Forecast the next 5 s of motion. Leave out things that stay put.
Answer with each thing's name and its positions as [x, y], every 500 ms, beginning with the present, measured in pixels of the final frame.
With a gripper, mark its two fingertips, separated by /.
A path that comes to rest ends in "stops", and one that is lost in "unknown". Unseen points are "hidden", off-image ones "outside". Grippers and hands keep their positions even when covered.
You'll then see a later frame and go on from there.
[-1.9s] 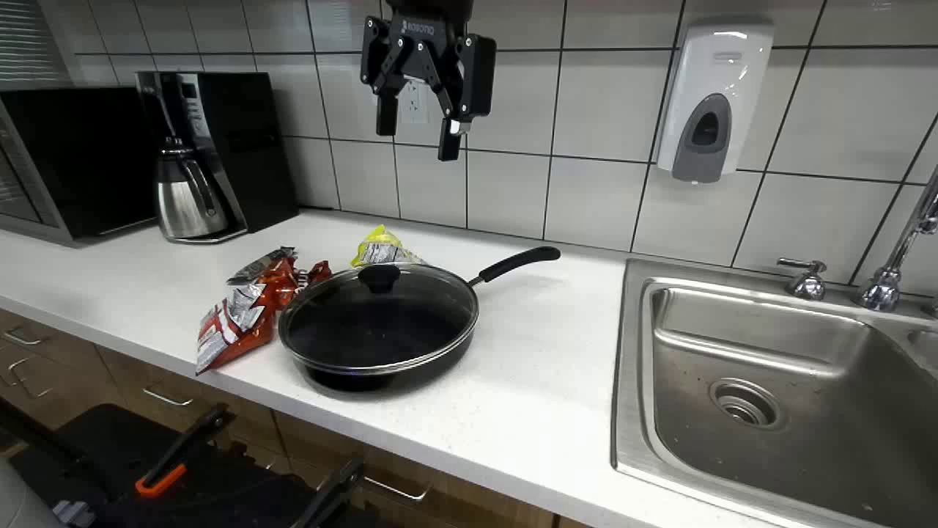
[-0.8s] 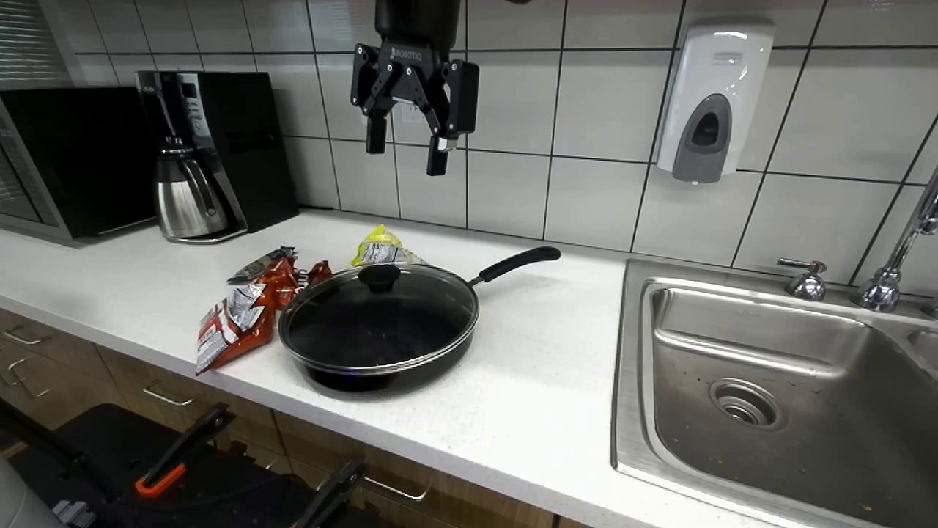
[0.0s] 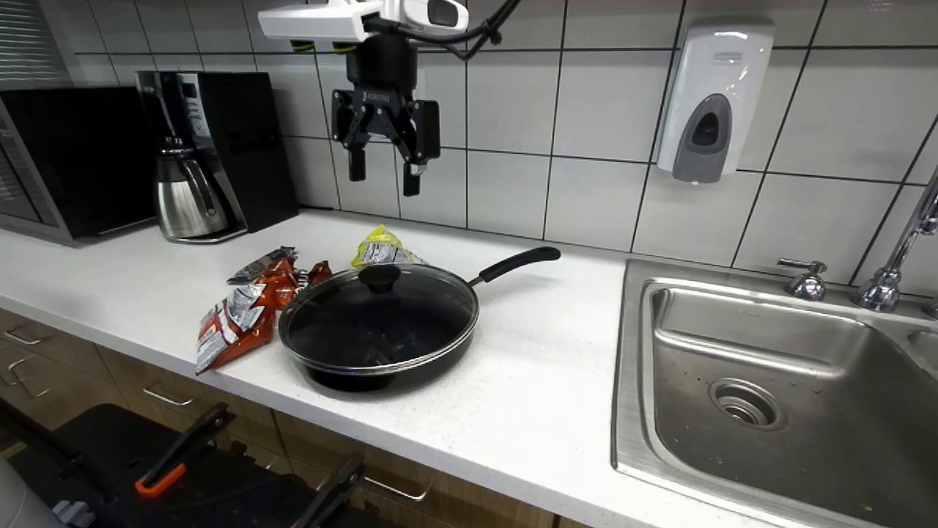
glass lid with black knob: [378, 315] [378, 315] [378, 315] [378, 315] [378, 315] [378, 315] [378, 315] [378, 315] [379, 308] [384, 295] [395, 285]
gripper: [413, 195]/[360, 182] [407, 218]/[358, 207] [407, 239]/[359, 227] [407, 257]/[361, 245] [410, 276]/[364, 265] [405, 284]/[359, 275] [402, 287]/[362, 278] [400, 289]/[369, 282] [404, 283]/[373, 276] [412, 266]/[380, 260] [419, 255]/[387, 249]

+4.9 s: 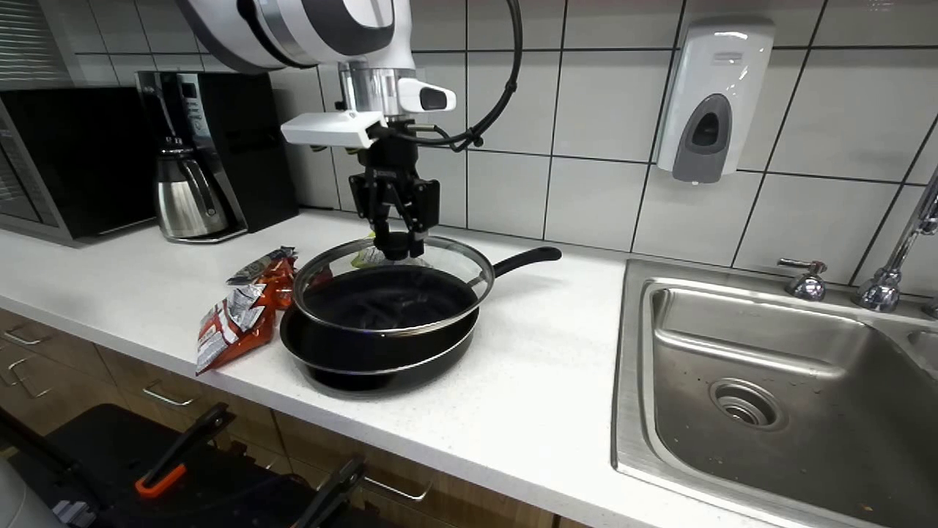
glass lid with black knob: [393, 285] [412, 286] [442, 295] [477, 313] [522, 333] [572, 350] [603, 364] [603, 372] [603, 376] [602, 383] [600, 391]
gripper: [417, 256]/[386, 250] [435, 256]/[404, 248] [464, 262]/[432, 254] [499, 277]/[465, 265] [543, 302]/[507, 283] [597, 315]/[558, 293] [634, 329]/[593, 306] [624, 340]/[586, 318] [624, 346]/[589, 324] [622, 357]/[589, 333] [621, 367]/[590, 343]

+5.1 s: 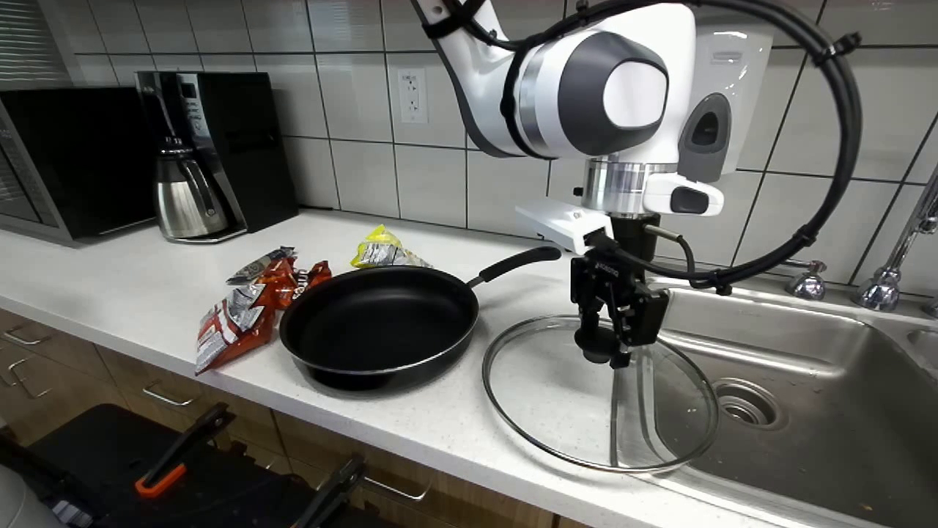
gripper: [620, 368]/[589, 345] [618, 376]/[587, 353] [619, 376]/[588, 353] [635, 365]/[588, 333] [634, 321]/[585, 294] [602, 277]/[556, 257] [551, 250]/[511, 235] [505, 237]/[468, 225] [477, 233]/[442, 222] stops

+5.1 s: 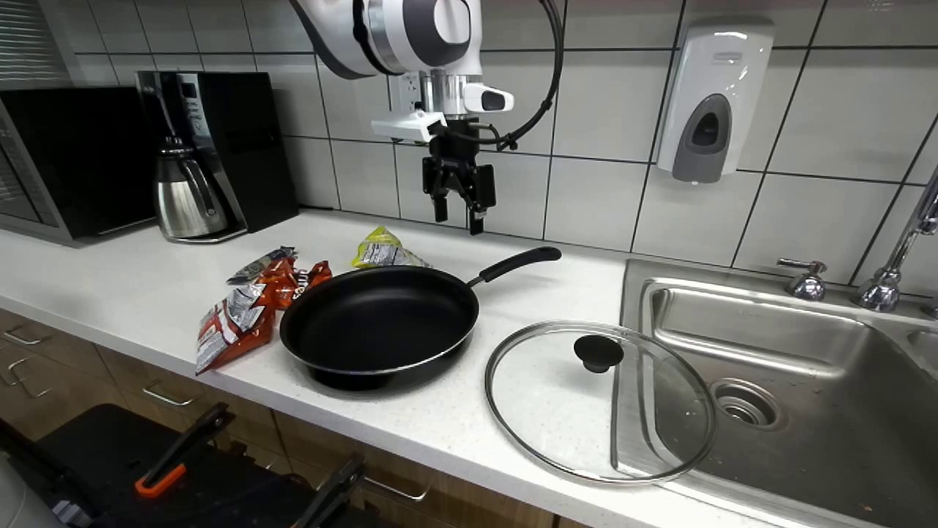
yellow chip bag: [385, 252] [385, 252] [385, 252] [385, 252] [385, 252] [385, 252] [385, 252] [388, 255] [391, 248] [394, 239] [396, 226]
gripper: [478, 234]/[442, 223] [459, 231]/[429, 220] [438, 229]/[416, 215] [419, 239]/[403, 221] [411, 249]/[398, 229] [406, 255]/[396, 233] [405, 258]/[396, 235] [401, 258]/[396, 246] [399, 252]/[399, 252] [403, 237]/[403, 237] [406, 216]/[406, 216]

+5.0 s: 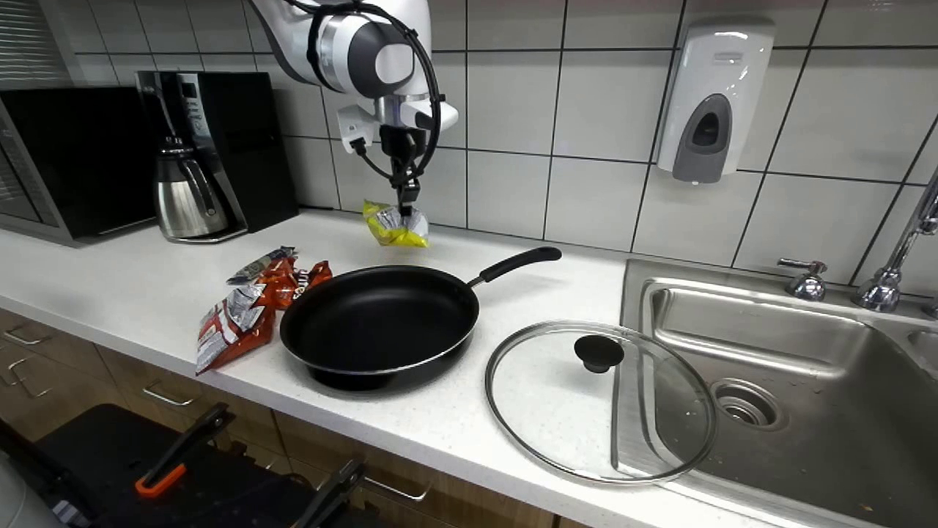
yellow chip bag: [396, 226] [394, 227] [392, 239] [393, 261] [401, 282] [408, 302] [412, 308] stops
gripper: [406, 216]/[406, 216] [405, 215]/[405, 215] [402, 225]/[402, 225] [405, 249]/[405, 249] [416, 276]/[416, 276] [415, 301]/[415, 300] [420, 305]/[420, 305] [430, 314]/[430, 314] [433, 314]/[432, 309] [445, 295]/[440, 279] [435, 263]/[426, 246]

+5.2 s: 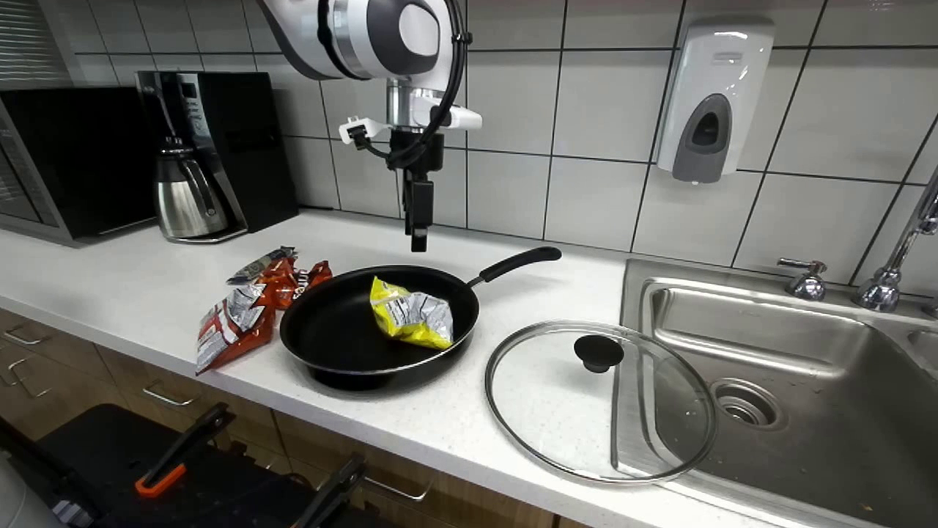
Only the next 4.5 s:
gripper: [421, 252]/[411, 237] [390, 229]/[377, 217] [365, 215]/[352, 206] [354, 216]/[341, 208] [355, 217]/[342, 208] [352, 217]/[338, 209] [314, 224]/[306, 216] [300, 244]/[298, 233] [291, 258]/[289, 240] [273, 275]/[275, 251]

